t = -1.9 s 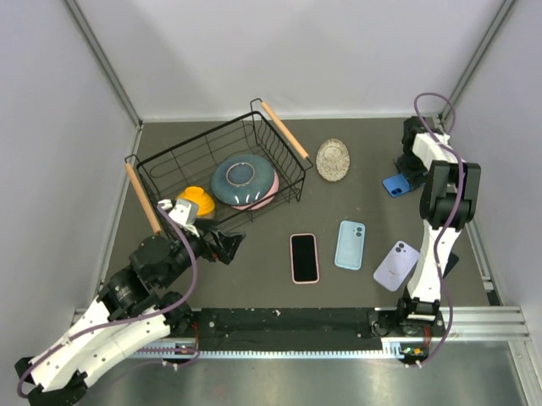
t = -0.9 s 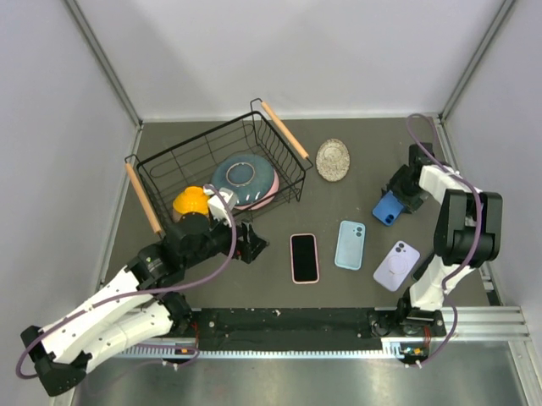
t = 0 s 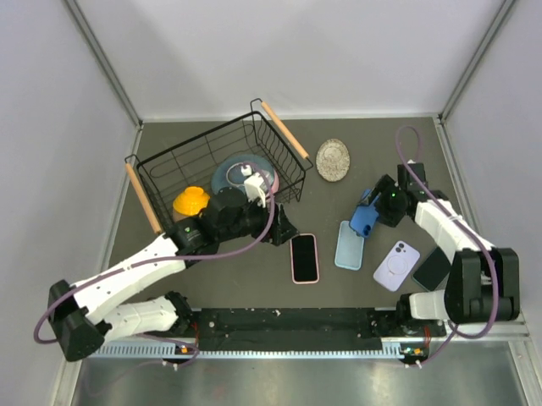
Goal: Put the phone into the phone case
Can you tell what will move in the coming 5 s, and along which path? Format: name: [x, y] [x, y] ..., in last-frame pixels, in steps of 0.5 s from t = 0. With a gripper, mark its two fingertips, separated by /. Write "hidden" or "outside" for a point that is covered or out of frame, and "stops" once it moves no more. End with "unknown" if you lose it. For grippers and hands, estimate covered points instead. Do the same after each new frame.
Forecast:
blue phone: [367, 213] [349, 221] [346, 226] [346, 226] [342, 230] [333, 246] [326, 261] [323, 269] [330, 263] [351, 238] [365, 218]
robot's left gripper: [281, 224]/[299, 231] [309, 222]/[326, 229] [328, 227]/[343, 234] [337, 233]/[342, 236] [335, 234]/[335, 234] [316, 251]/[316, 251] [306, 266]/[306, 266] [303, 271]/[303, 271] [304, 266]/[305, 268] [299, 201]/[314, 212] [298, 202]/[316, 202]
robot's right gripper: [360, 205]/[375, 218] [344, 212]/[356, 225] [342, 217]/[352, 231] [341, 218]/[351, 232] [339, 217]/[353, 226] [336, 229]/[346, 222] [341, 254]/[343, 243] [341, 258]/[340, 252] [339, 253]/[339, 253] [356, 227]/[356, 227] [376, 216]/[377, 216]

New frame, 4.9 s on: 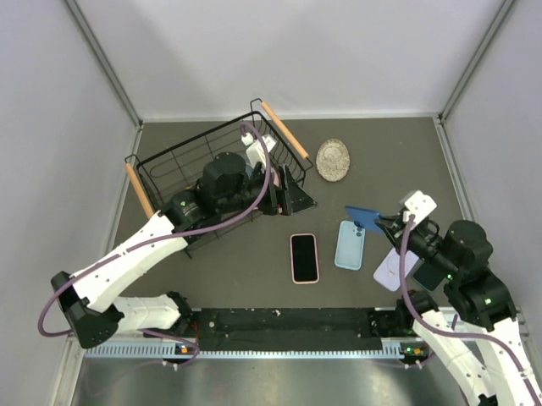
blue phone: [366, 219] [356, 206] [346, 192] [337, 192] [330, 194] [329, 197] [317, 194] [307, 203] [309, 208] [311, 211] [319, 210]
robot's left gripper: [298, 202]/[316, 202] [306, 202]/[325, 199] [313, 189]/[333, 183] [321, 191]/[337, 184] [328, 195]/[331, 193] [330, 196]/[330, 196] [319, 193]/[319, 193] [306, 202]/[307, 202] [310, 208]/[310, 208] [312, 212]/[313, 212] [307, 213]/[314, 216]
robot's right gripper: [377, 217]/[377, 217] [371, 196]/[372, 196] [343, 204]/[343, 203] [337, 204]/[337, 203] [326, 211]/[327, 210] [320, 229]/[330, 213] [327, 233]/[348, 214] [321, 208]/[342, 200] [314, 212]/[322, 209] [319, 208]/[320, 207] [324, 206]/[324, 206]

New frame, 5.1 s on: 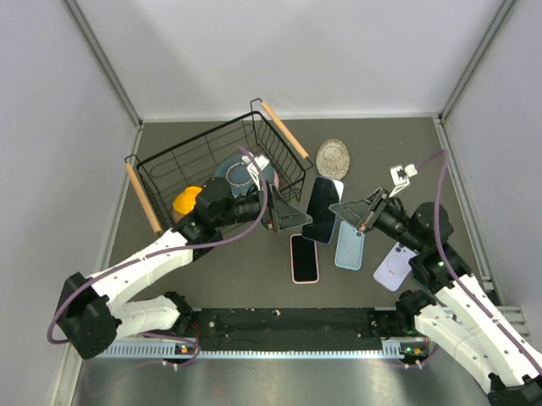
blue phone: [323, 210] [351, 224] [356, 239] [353, 240] [349, 241] [346, 241] [346, 241] [348, 242] [353, 245] stops
robot's left gripper: [303, 214]/[312, 218] [306, 209]/[306, 209] [317, 221]/[317, 221] [327, 223]/[327, 223] [333, 228]/[333, 228] [331, 238]/[331, 238] [330, 243]/[330, 243] [331, 245]/[331, 245] stops
robot's right gripper: [332, 204]/[332, 204] [357, 218]/[358, 218] [363, 236]/[364, 236] [359, 234]/[360, 234] [356, 236]/[356, 236] [352, 235]/[352, 236] [349, 235]/[350, 235] [351, 236]/[355, 239] [353, 235]/[365, 243] [360, 232]/[373, 240] [356, 235]/[372, 245]

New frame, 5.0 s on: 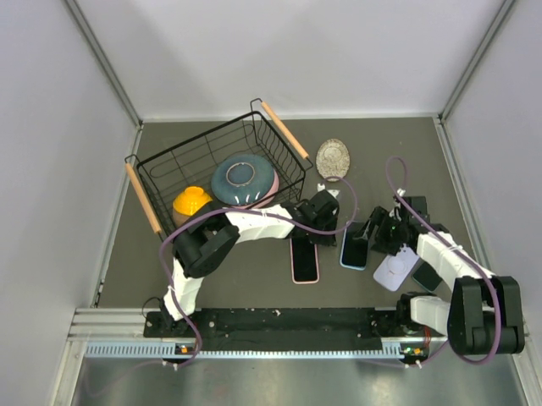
blue phone: [355, 245] [351, 244] [349, 242] [349, 241] [348, 239] [349, 240] [347, 229] [344, 215] [341, 220] [338, 225] [333, 234]
light blue phone case: [355, 246] [351, 244] [349, 242] [349, 241] [348, 239] [349, 241] [347, 230] [344, 215] [341, 220] [338, 225] [333, 234]
robot's left gripper: [335, 245]/[335, 245] [338, 247]/[338, 247] [338, 249]/[338, 249] [337, 249]/[337, 249] [336, 249]/[336, 249] [337, 249]/[337, 249] [329, 242]/[344, 244] [309, 235]/[326, 240] [325, 236]/[334, 240] [337, 241]/[337, 241] [330, 249]/[331, 250]
robot's right gripper: [356, 237]/[371, 247] [351, 235]/[365, 244] [345, 232]/[356, 241] [345, 237]/[352, 244] [353, 242]/[353, 242] [351, 246]/[354, 248] [352, 239]/[352, 239] [347, 222]/[347, 222] [346, 230]/[345, 230] [343, 234]/[343, 234] [343, 223]/[341, 223]

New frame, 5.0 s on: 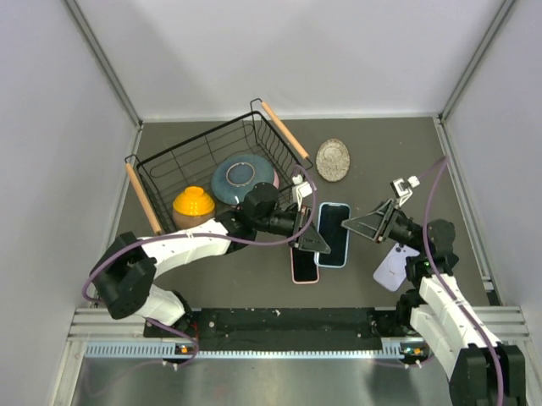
blue phone: [332, 235] [330, 236] [328, 237] [325, 238] [325, 240] [323, 242] [326, 242] [336, 254] [338, 256] stops
light blue phone case: [332, 235] [330, 236] [328, 237] [325, 238] [325, 240] [323, 242] [326, 242] [336, 254] [338, 256] stops
robot's left gripper: [329, 250]/[330, 250] [325, 251]/[326, 252] [323, 252]/[324, 252] [321, 252]/[323, 253] [322, 256]/[323, 256] [319, 257]/[320, 257] [283, 235]/[304, 245] [251, 218]/[275, 232] [241, 216]/[267, 230] [222, 210]/[250, 222] [218, 211]/[247, 223]
robot's right gripper: [342, 221]/[341, 222] [341, 215]/[341, 215] [341, 216]/[341, 216] [337, 237]/[336, 237] [335, 233]/[335, 234] [332, 233]/[332, 233] [335, 227]/[335, 227] [347, 249]/[347, 249] [342, 246]/[344, 247] [352, 232]/[367, 242] [405, 223]/[431, 244]

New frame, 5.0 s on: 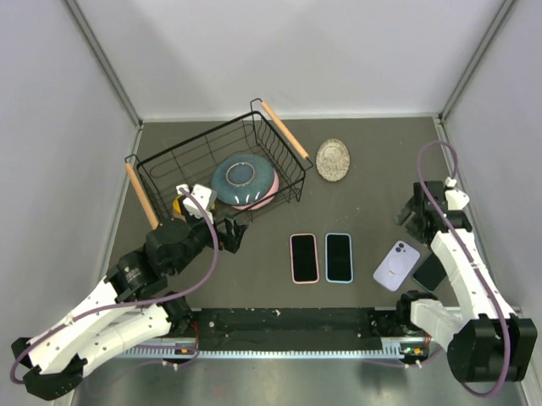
lavender phone case: [396, 266] [396, 266] [393, 264] [385, 258] [362, 237] [346, 226] [348, 226] [352, 230] [354, 231] [346, 230] [334, 225]
robot's left gripper: [218, 211]/[247, 223] [218, 212]/[246, 224] [219, 213]/[247, 225] [225, 214]/[252, 228] [251, 218]/[273, 234] [286, 225]/[300, 235] [320, 230]/[327, 236] [336, 233]/[340, 237] [347, 244]/[349, 245] [337, 242]/[337, 242] [314, 236]/[314, 236]
robot's right gripper: [405, 224]/[431, 244] [392, 244]/[416, 262] [386, 248]/[409, 265] [380, 244]/[400, 256] [355, 220]/[371, 228] [347, 213]/[346, 212] [356, 213]/[346, 213] [360, 216]/[349, 214] [360, 216]/[349, 214] [357, 221]/[347, 217] [351, 208]/[356, 209]

